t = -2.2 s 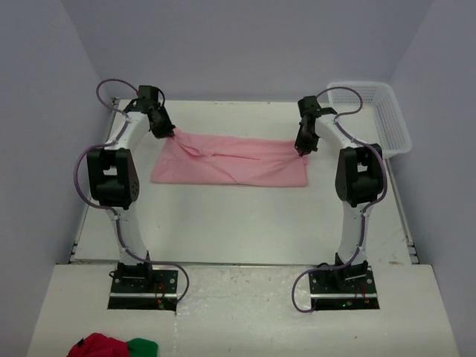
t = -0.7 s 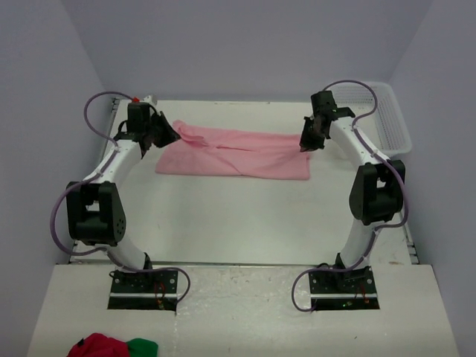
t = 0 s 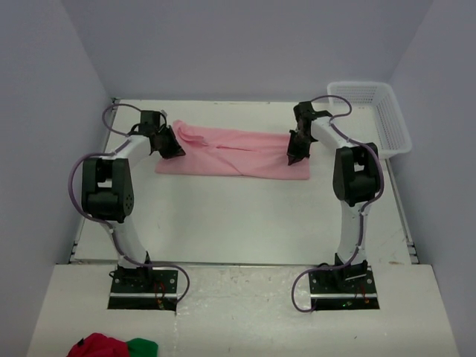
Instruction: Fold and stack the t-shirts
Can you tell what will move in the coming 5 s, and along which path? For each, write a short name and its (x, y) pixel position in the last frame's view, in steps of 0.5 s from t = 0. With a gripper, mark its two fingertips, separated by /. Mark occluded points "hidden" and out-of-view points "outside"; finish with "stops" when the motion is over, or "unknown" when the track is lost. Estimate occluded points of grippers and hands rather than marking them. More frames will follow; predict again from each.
pink t-shirt: (231, 152) (227, 153) (222, 154) (216, 158) (210, 162) stops
robot's left gripper: (185, 153)/(185, 153) (180, 164)/(180, 164) (172, 164)/(172, 164) (158, 165)/(158, 165) (151, 167)/(151, 167) (157, 148)/(157, 148) (170, 150)/(170, 150) (175, 149)/(175, 149) (200, 138)/(200, 138) (194, 121)/(194, 121) (184, 146)/(184, 146)
robot's right gripper: (289, 164)/(289, 164) (291, 169)/(291, 169) (294, 174)/(294, 174) (289, 180)/(289, 180) (290, 190)/(290, 190) (286, 165)/(286, 165) (290, 161)/(290, 161) (291, 166)/(291, 166) (292, 172)/(292, 172) (283, 171)/(283, 171) (266, 174)/(266, 174)

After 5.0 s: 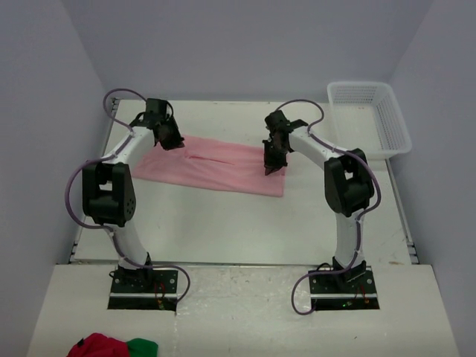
pink t-shirt: (210, 164) (210, 164) (214, 163) (225, 163) (241, 174) (244, 177) stops
robot's left gripper: (184, 145)/(184, 145) (183, 157)/(183, 157) (186, 157)/(186, 157) (196, 148)/(196, 148) (224, 144)/(224, 144) (241, 147)/(241, 147) (233, 144)/(234, 144) (222, 131)/(233, 132) (212, 176)/(223, 177) (236, 197)/(236, 197) (248, 210)/(248, 210)
robot's right gripper: (266, 174)/(266, 174) (267, 179)/(267, 179) (269, 185)/(269, 185) (266, 202)/(266, 202) (244, 227)/(244, 227) (222, 227)/(222, 227) (229, 221)/(229, 221) (257, 229)/(263, 228) (275, 224)/(280, 223) (267, 186)/(267, 186) (270, 183)/(270, 183)

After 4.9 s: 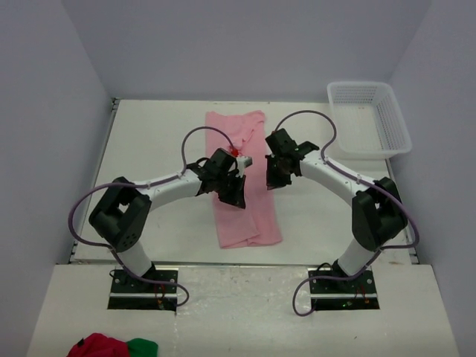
pink t-shirt: (241, 179) (241, 179) (237, 191) stops
robot's left gripper: (245, 207)/(245, 207) (254, 225)/(254, 225) (244, 240)/(244, 240) (234, 244)/(234, 244) (242, 230)/(242, 230) (265, 171)/(268, 173) (248, 144)/(255, 145) (253, 143)/(260, 145) (253, 144)/(260, 147) (252, 142)/(255, 143) (254, 141)/(254, 141)
robot's right gripper: (269, 188)/(269, 188) (269, 163)/(269, 163) (271, 159)/(271, 159) (261, 150)/(265, 150) (257, 143)/(260, 144) (269, 155)/(272, 156) (290, 180)/(295, 181) (292, 194)/(297, 195) (291, 202)/(296, 202) (290, 204)/(295, 204) (286, 209)/(291, 209)

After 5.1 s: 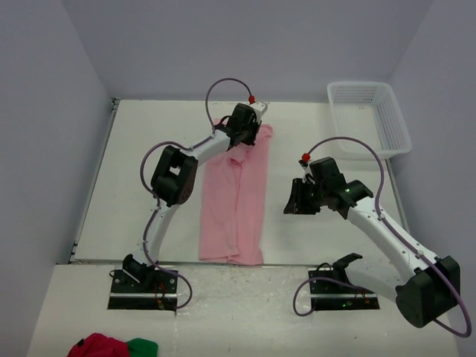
robot's left gripper: (255, 139)/(255, 139) (263, 130)/(263, 130) (258, 127)/(270, 134) (235, 96)/(256, 103) (210, 173)/(210, 173) (235, 187)/(235, 187) (245, 192)/(245, 192) (250, 193)/(250, 193) (236, 187)/(236, 187) (239, 176)/(239, 176) (255, 183)/(255, 183)
robot's right gripper: (285, 211)/(290, 211) (282, 213)/(287, 213) (281, 216)/(286, 216) (276, 223)/(281, 224) (268, 236)/(268, 236) (264, 237)/(264, 237) (265, 238)/(265, 238) (264, 237)/(264, 237) (261, 229)/(261, 229) (254, 211)/(254, 211) (257, 212)/(257, 212)

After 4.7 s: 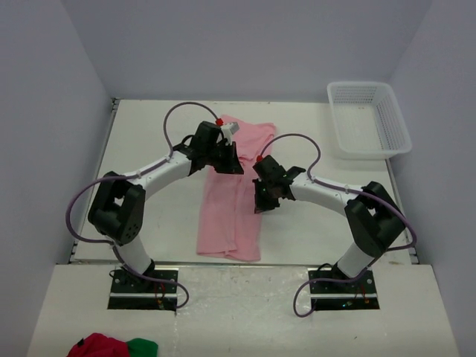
pink t-shirt: (236, 189) (236, 189) (242, 184) (246, 179) (243, 177) stops
robot's left gripper: (244, 173)/(244, 173) (259, 187)/(259, 187) (267, 180)/(267, 180) (269, 174)/(269, 174) (264, 170)/(264, 170) stops
robot's right gripper: (255, 211)/(255, 211) (260, 215)/(260, 215) (265, 211)/(265, 211) (275, 224)/(283, 226) (280, 233)/(287, 234) (278, 229)/(286, 231) (276, 226)/(284, 228) (275, 228)/(283, 230) (274, 231)/(282, 233) (276, 235)/(276, 235) (277, 235)/(277, 235)

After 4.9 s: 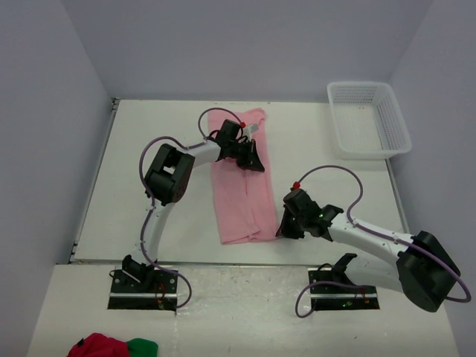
pink t-shirt: (242, 176) (242, 177) (241, 178) (241, 178) (241, 178) (241, 178) (241, 179) (240, 184) (239, 184) (238, 174) (237, 163)
robot's left gripper: (263, 170)/(263, 170) (239, 159)/(253, 159) (211, 220)/(225, 219) (209, 230)/(221, 228) (211, 238)/(222, 237) (217, 241)/(225, 240) (220, 242)/(221, 242) (219, 246)/(219, 246) (216, 247)/(216, 247) (219, 203)/(219, 203) (225, 178)/(225, 178)
robot's right gripper: (277, 235)/(277, 235) (276, 236)/(276, 236) (273, 237)/(273, 237) (273, 237)/(273, 237) (274, 238)/(274, 238) (273, 239)/(273, 239) (273, 239)/(273, 239) (272, 246)/(272, 246) (271, 244)/(271, 244) (267, 213)/(267, 213) (264, 177)/(264, 177)

